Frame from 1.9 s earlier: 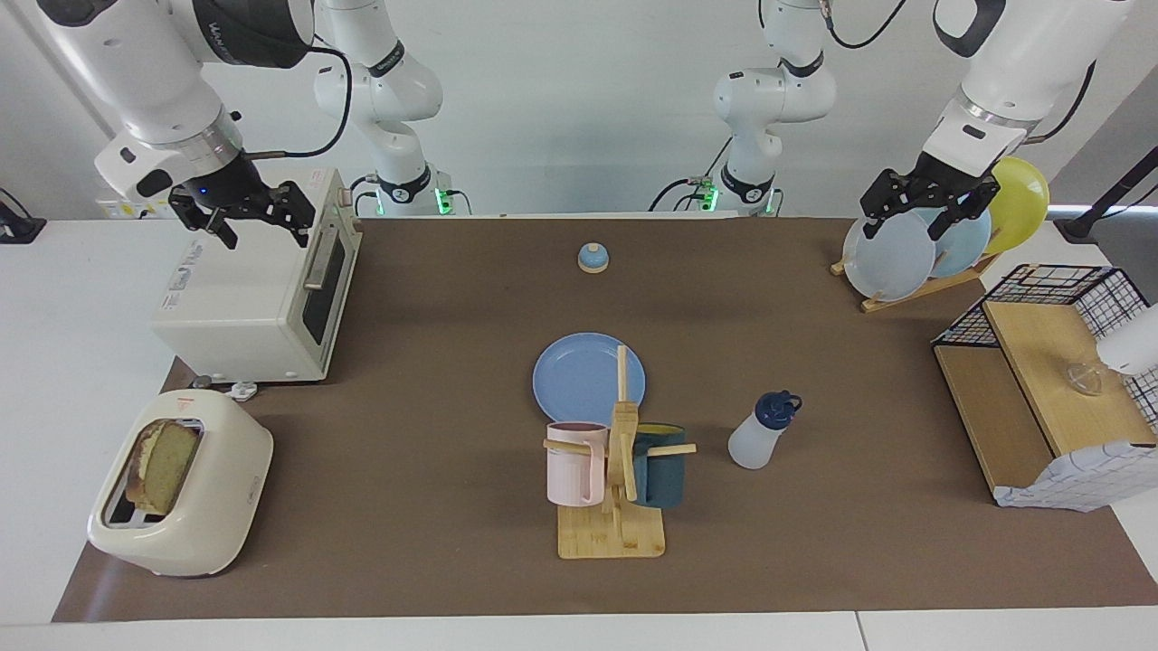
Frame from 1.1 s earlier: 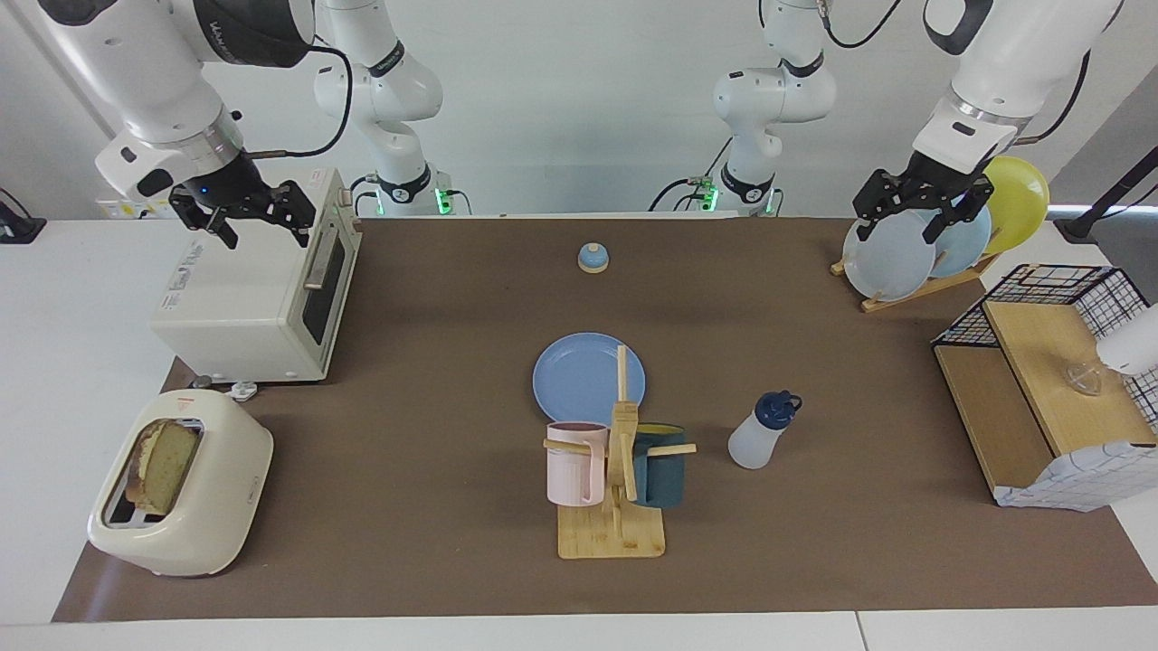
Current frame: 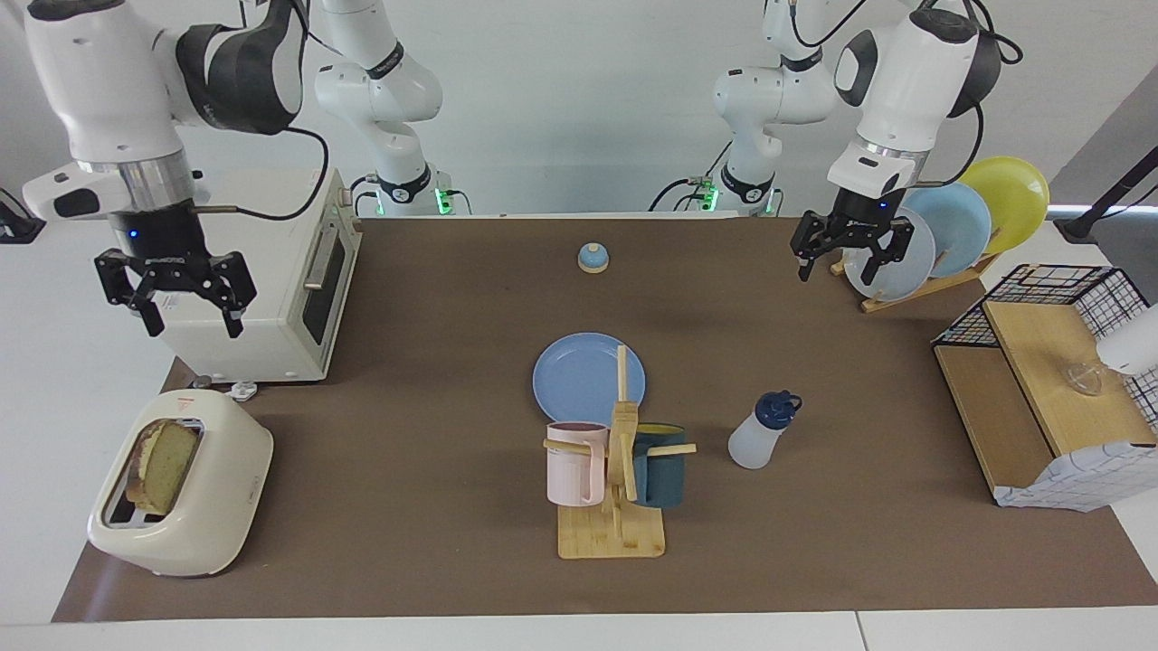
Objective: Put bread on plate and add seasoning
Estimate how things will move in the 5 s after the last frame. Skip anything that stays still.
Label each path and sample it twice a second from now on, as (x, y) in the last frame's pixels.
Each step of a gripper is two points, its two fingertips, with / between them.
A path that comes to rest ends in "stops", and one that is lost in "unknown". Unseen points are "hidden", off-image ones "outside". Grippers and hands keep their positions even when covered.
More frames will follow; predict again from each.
slice of bread: (161, 468) (161, 468) (161, 468) (161, 468) (161, 468) (152, 467) (144, 465) (274, 390) (452, 336) (567, 336) (578, 340)
robot's left gripper: (808, 278)/(867, 281) (755, 292)/(809, 296) (732, 304)/(784, 309) (714, 338)/(763, 345) (702, 352)/(750, 360) (699, 364)/(748, 372) (721, 382)/(770, 387) (727, 404)/(777, 409) (742, 419)/(795, 422) (743, 428)/(796, 430) (738, 438)/(790, 438)
robot's right gripper: (160, 332)/(234, 334) (132, 415)/(207, 413) (124, 429)/(193, 428) (131, 432)/(190, 432) (135, 438)/(188, 437) (145, 439)/(155, 439) (137, 420)/(145, 420) (285, 340)/(292, 340) (450, 301)/(456, 301) (563, 307)/(568, 306) (587, 321)/(591, 320)

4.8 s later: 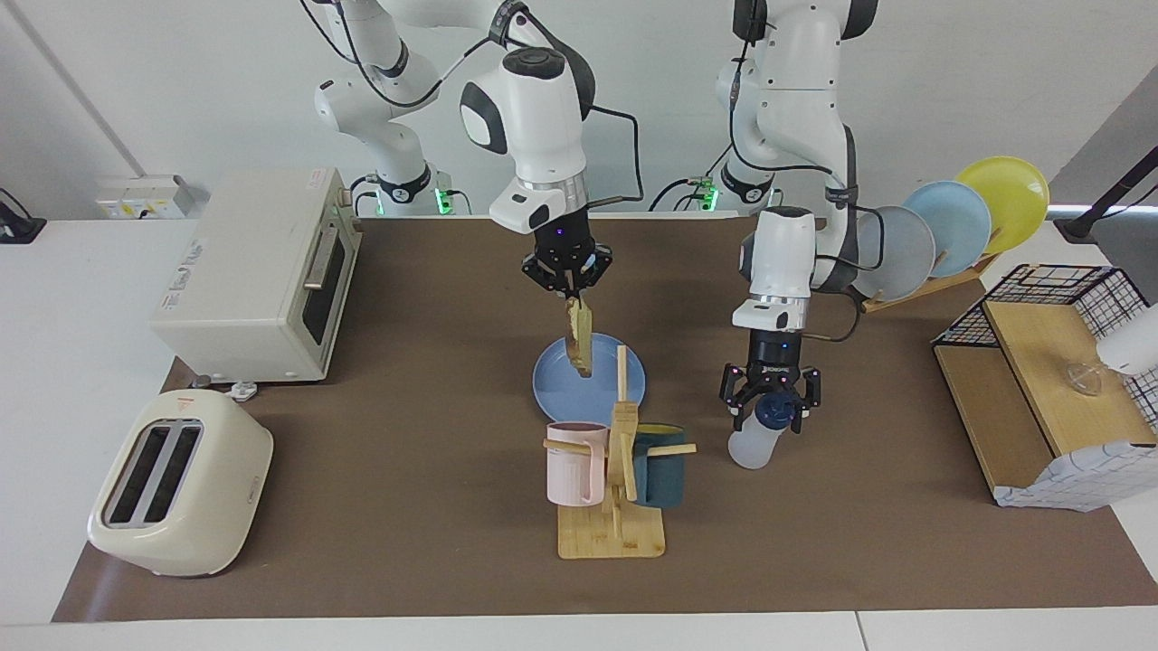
slice of bread: (579, 336) (576, 347) (573, 358) (564, 361) (561, 363) (560, 365) (561, 367) (559, 370) (561, 371) (572, 367) (588, 360)
seasoning bottle with blue cap: (762, 430) (763, 433) (764, 436) (764, 436) (776, 439) (790, 439) (798, 434) (798, 423) (795, 411) (814, 378) (845, 329)
robot's left gripper: (736, 437)/(788, 438) (731, 442)/(783, 442) (734, 452)/(787, 452) (742, 459)/(779, 459) (755, 463)/(785, 463) (773, 463)/(799, 463) (781, 457)/(809, 458) (780, 445)/(810, 447) (776, 426)/(806, 430) (792, 385)/(823, 393) (823, 342)/(853, 353)
robot's right gripper: (586, 316)/(590, 315) (581, 330)/(586, 329) (558, 334)/(563, 334) (542, 338)/(546, 337) (536, 343)/(540, 342) (537, 342)/(541, 341) (544, 343)/(548, 343) (545, 345)/(549, 345) (550, 343)/(554, 343) (569, 337)/(573, 336) (581, 334)/(585, 333)

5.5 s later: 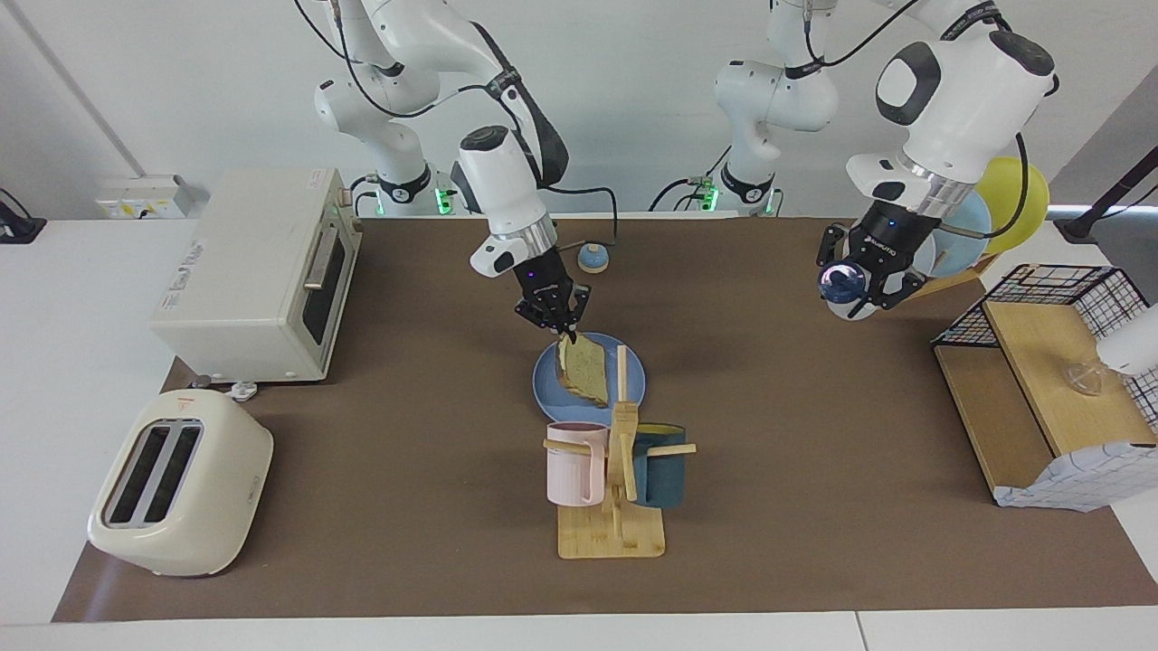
seasoning bottle with blue cap: (847, 289) (850, 267) (838, 253) (812, 247) (782, 241) (761, 234) (741, 225) (733, 223) stops
robot's left gripper: (829, 299)/(854, 316) (831, 275)/(853, 294) (823, 260)/(840, 281) (802, 254)/(816, 275) (775, 247)/(787, 268) (752, 239)/(763, 261) (732, 230)/(741, 252) (724, 228)/(734, 249) stops
robot's right gripper: (570, 343)/(574, 343) (552, 351)/(556, 351) (542, 350)/(563, 348) (535, 337)/(582, 333) (529, 318)/(581, 315) (521, 250)/(576, 244) (581, 190)/(624, 174) (639, 184)/(678, 166) (668, 195)/(692, 184) (670, 197)/(691, 188) (671, 206)/(692, 197)

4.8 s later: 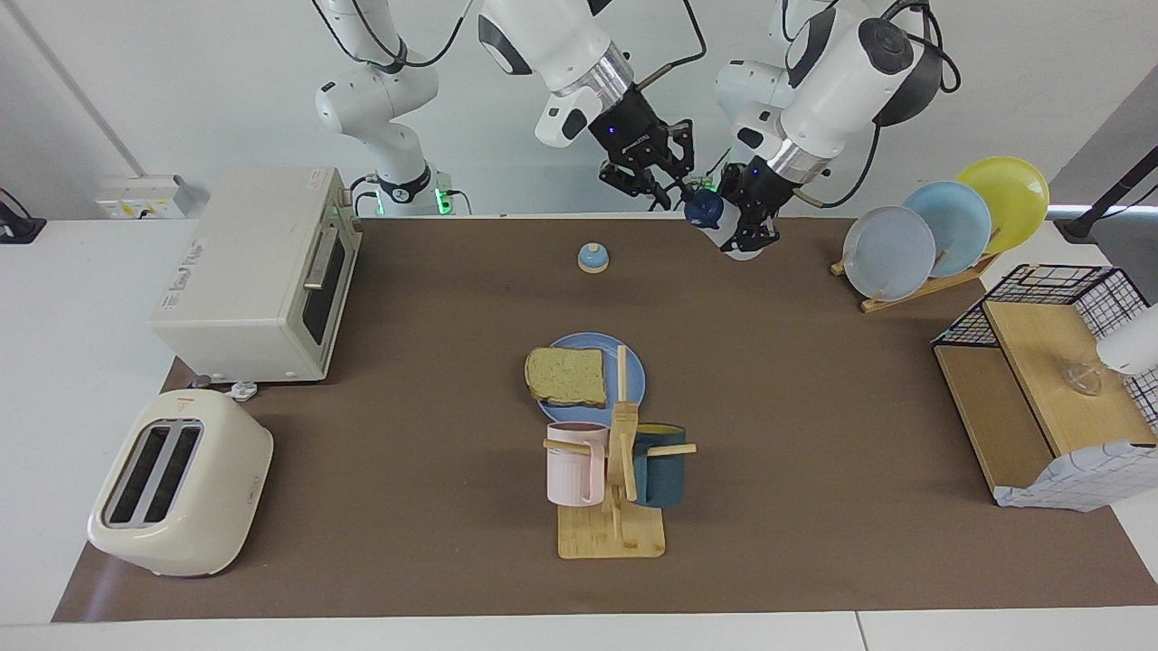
seasoning bottle with blue cap: (727, 222) (727, 222) (727, 222) (727, 222) (727, 222) (722, 219) (724, 219) (727, 222) (724, 232) (716, 248) (702, 267)
robot's left gripper: (717, 229)/(727, 250) (716, 229)/(726, 250) (716, 229)/(725, 250) (716, 229)/(725, 250) (715, 228)/(725, 249) (712, 224)/(722, 245) (713, 225)/(723, 246) (716, 227)/(726, 248) (717, 237)/(728, 257) (707, 255)/(719, 275) (703, 273)/(714, 292)
robot's right gripper: (671, 207)/(692, 197) (674, 205)/(691, 198) (680, 203)/(686, 200) (681, 203)/(684, 202) (682, 206)/(684, 205) (671, 218)/(673, 217) (611, 252)/(650, 240) (440, 291)/(500, 281) (300, 256)/(363, 258) (282, 246)/(345, 250) (274, 252)/(337, 257)

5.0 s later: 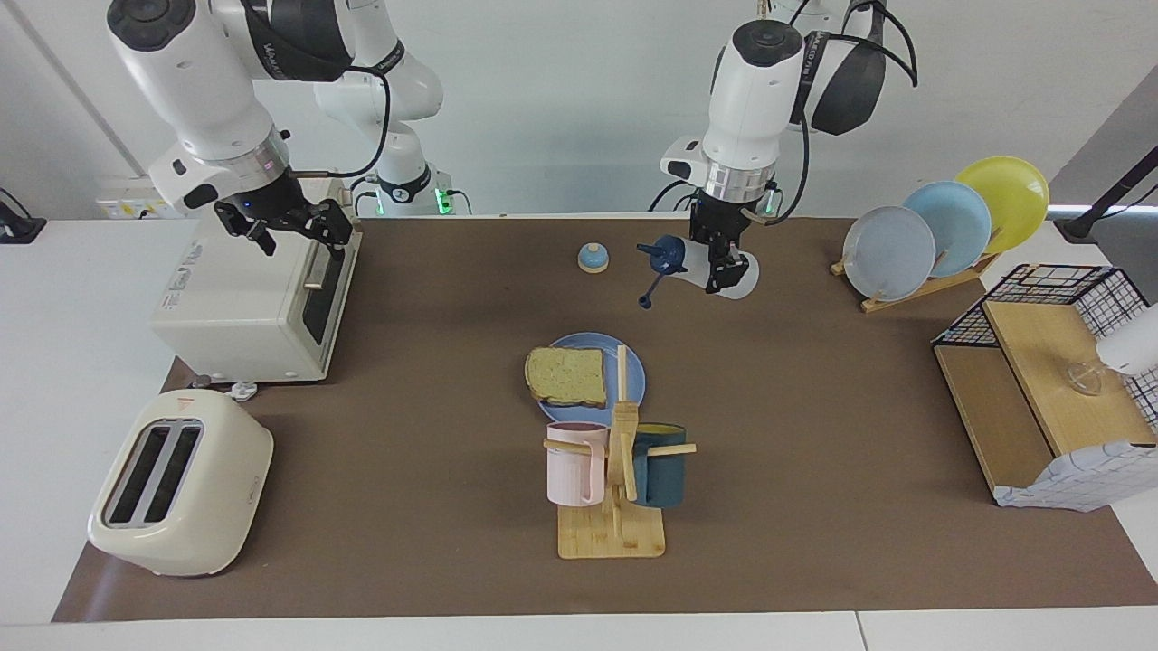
seasoning bottle with blue cap: (702, 266) (689, 291) (680, 295) (671, 292) (660, 296) (655, 292) (655, 291) (651, 304) (654, 318) (684, 335) (673, 330)
robot's left gripper: (703, 272)/(714, 292) (694, 298)/(703, 316) (694, 302)/(701, 319) (688, 292)/(692, 307) (682, 304)/(683, 320) (680, 300)/(678, 314) (682, 294)/(678, 307) (679, 310)/(672, 324) (668, 316)/(660, 330) (714, 340)/(710, 355) (673, 323)/(665, 336)

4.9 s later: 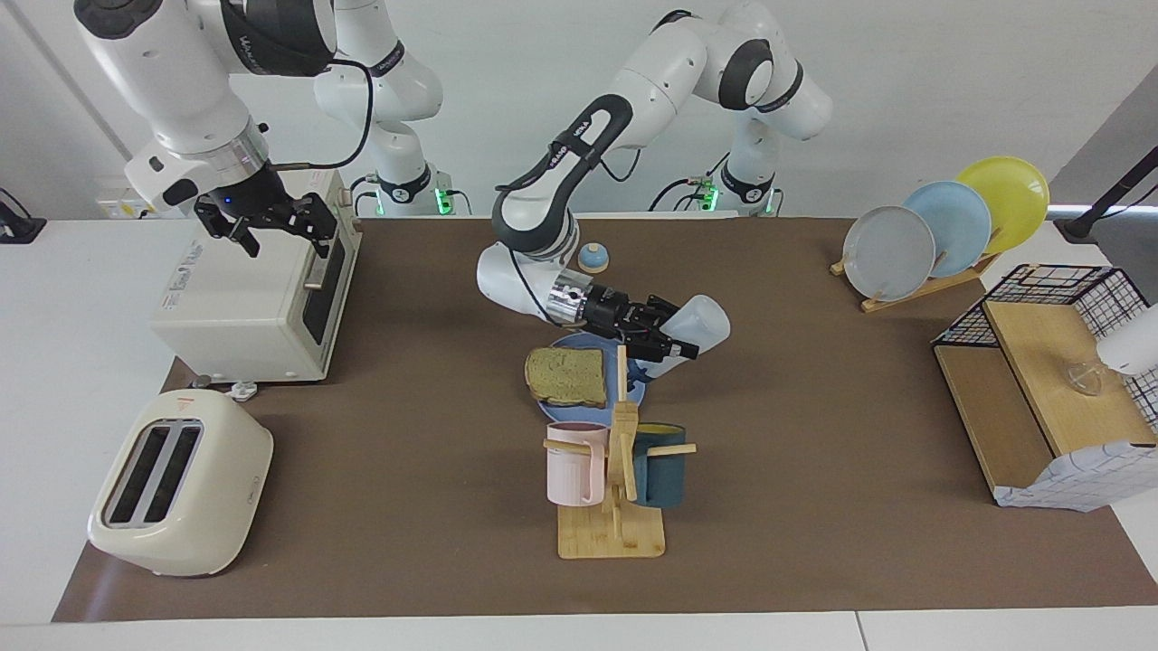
seasoning bottle with blue cap: (682, 336) (630, 300) (707, 351) (698, 349) (646, 309) (659, 274) (697, 256) (733, 270) (775, 304) (802, 330) (805, 353)
robot's left gripper: (687, 330)/(680, 345) (656, 306)/(647, 319) (730, 351)/(727, 367) (685, 336)/(679, 351) (670, 313)/(667, 325) (682, 277)/(686, 288) (713, 258)/(726, 268) (738, 282)/(758, 292) (769, 315)/(797, 326) (791, 343)/(822, 354) (784, 375)/(814, 381)

